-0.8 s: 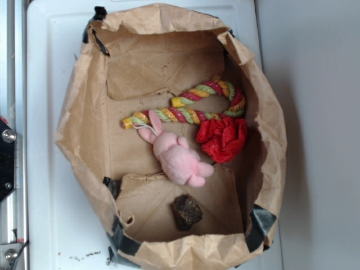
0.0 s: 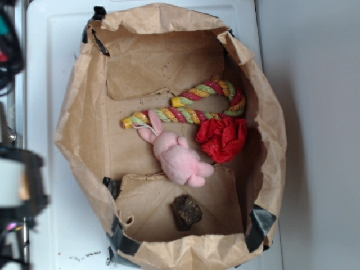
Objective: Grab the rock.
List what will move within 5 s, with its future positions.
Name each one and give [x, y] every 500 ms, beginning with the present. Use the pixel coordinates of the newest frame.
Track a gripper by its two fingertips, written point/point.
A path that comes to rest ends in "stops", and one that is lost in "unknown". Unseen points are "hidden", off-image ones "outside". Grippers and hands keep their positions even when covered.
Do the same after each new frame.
black robot gripper: outside [117, 143]/[93, 217] [179, 138]/[147, 211] [190, 130]/[159, 202] [201, 123]/[172, 194] [217, 124]/[176, 185] [207, 128]/[156, 182] [197, 135]/[138, 181] [200, 151]/[142, 192] [201, 162]/[146, 199] [204, 169]/[150, 204]

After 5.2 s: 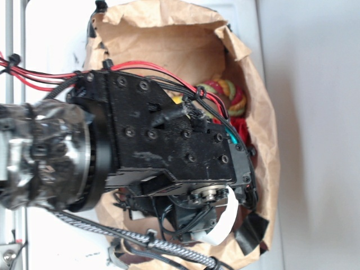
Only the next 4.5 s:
black robot gripper: [205, 172]/[152, 205] [206, 176]/[156, 208] [208, 183]/[160, 214] [208, 189]/[164, 217] [209, 194]/[168, 219] [206, 202]/[173, 224] [200, 205]/[177, 222] [188, 200]/[164, 217] [172, 183]/[147, 200] [180, 169]/[156, 187]

